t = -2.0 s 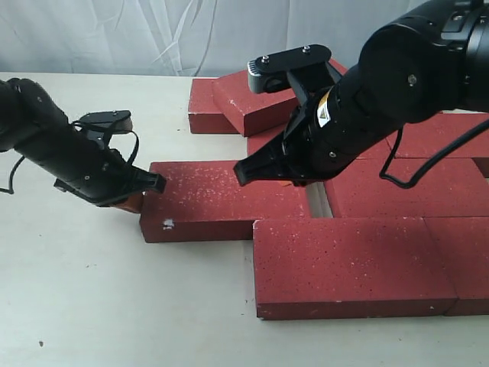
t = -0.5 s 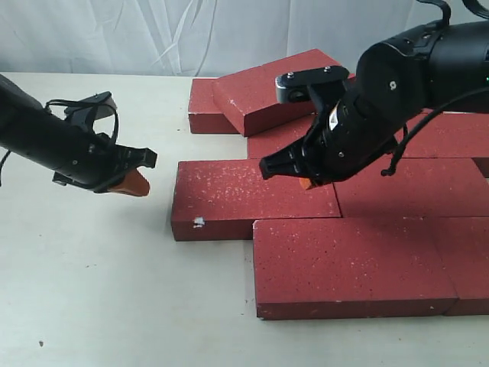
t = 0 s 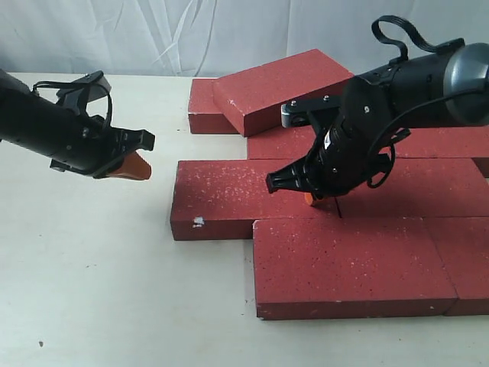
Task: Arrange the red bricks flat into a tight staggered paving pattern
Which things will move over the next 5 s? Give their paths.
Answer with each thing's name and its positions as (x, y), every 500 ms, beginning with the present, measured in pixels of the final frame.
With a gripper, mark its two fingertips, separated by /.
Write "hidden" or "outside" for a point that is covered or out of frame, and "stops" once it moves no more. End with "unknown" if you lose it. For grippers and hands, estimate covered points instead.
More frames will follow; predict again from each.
plain red brick: (283, 91) (283, 91) (283, 91) (283, 91) (281, 90) (276, 88) (224, 66) (153, 83) (125, 104) (109, 123) (103, 141)
robot's left gripper: (150, 176)/(151, 176) (151, 175)/(151, 175) (145, 129)/(146, 129) (173, 91)/(174, 91) (206, 109)/(206, 109) (218, 111)/(218, 111) (156, 89)/(157, 89) (75, 109)/(75, 109) (60, 136)/(60, 136) (25, 145)/(25, 145) (21, 163)/(21, 163)
robot's right gripper: (310, 204)/(310, 204) (324, 161)/(324, 161) (383, 78)/(383, 78) (359, 51)/(359, 51) (353, 71)/(353, 71) (339, 90)/(339, 90) (295, 50)/(295, 50) (219, 68)/(219, 68) (194, 143)/(194, 143) (163, 137)/(163, 137) (189, 145)/(189, 145)

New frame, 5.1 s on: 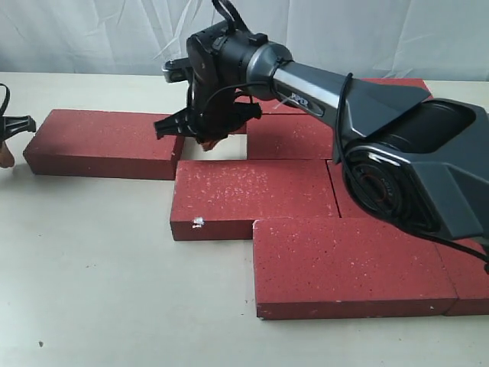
robot's left gripper: (15, 163)/(15, 163) (2, 139)/(2, 139) (47, 91)/(48, 91) (30, 108)/(30, 108) (35, 133)/(36, 133) (48, 140)/(48, 140) (50, 95)/(50, 95) (134, 97)/(134, 97) (157, 125)/(157, 125) (160, 130)/(160, 130) (157, 134)/(157, 134)
robot's right gripper: (203, 147)/(203, 147) (245, 105)/(245, 105) (375, 113)/(375, 113) (363, 112)/(363, 112) (362, 110)/(362, 110) (361, 109)/(361, 109) (360, 108)/(360, 108) (344, 112)/(344, 112) stops

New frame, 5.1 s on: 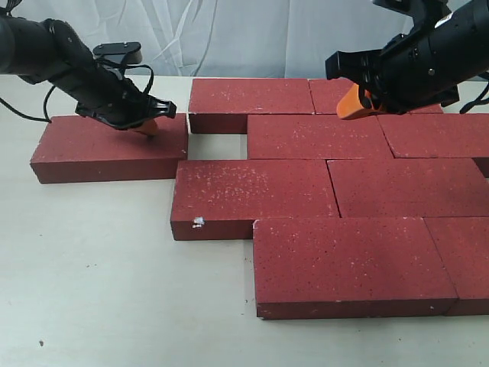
plain red brick: (111, 148) (109, 150) (109, 150) (109, 150) (125, 149) (142, 148) (168, 147) (174, 147) stops
robot's left gripper: (157, 135)/(157, 135) (161, 134)/(161, 134) (156, 117)/(157, 117) (25, 110)/(25, 110) (38, 147)/(38, 147) (75, 149)/(76, 149) (110, 144)/(110, 144) (114, 142)/(114, 142) (76, 145)/(76, 145) (40, 104)/(41, 104) outside
robot's right gripper: (341, 113)/(341, 113) (341, 112)/(341, 112) (341, 112)/(341, 112) (341, 112)/(341, 112) (341, 112)/(341, 112) (341, 112)/(341, 112) (341, 111)/(341, 111) (341, 111)/(341, 111) (341, 112)/(341, 112) (345, 132)/(345, 132) (385, 193)/(385, 193)

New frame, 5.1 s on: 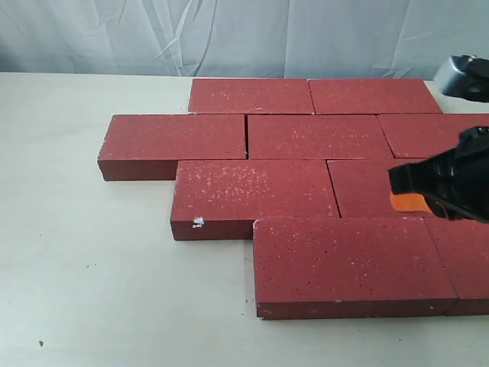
robot's right gripper: (395, 201)/(395, 201) (432, 241)/(432, 241) (432, 242)/(432, 242) (432, 242)/(432, 242) (473, 220)/(473, 220) outside outside outside outside outside outside

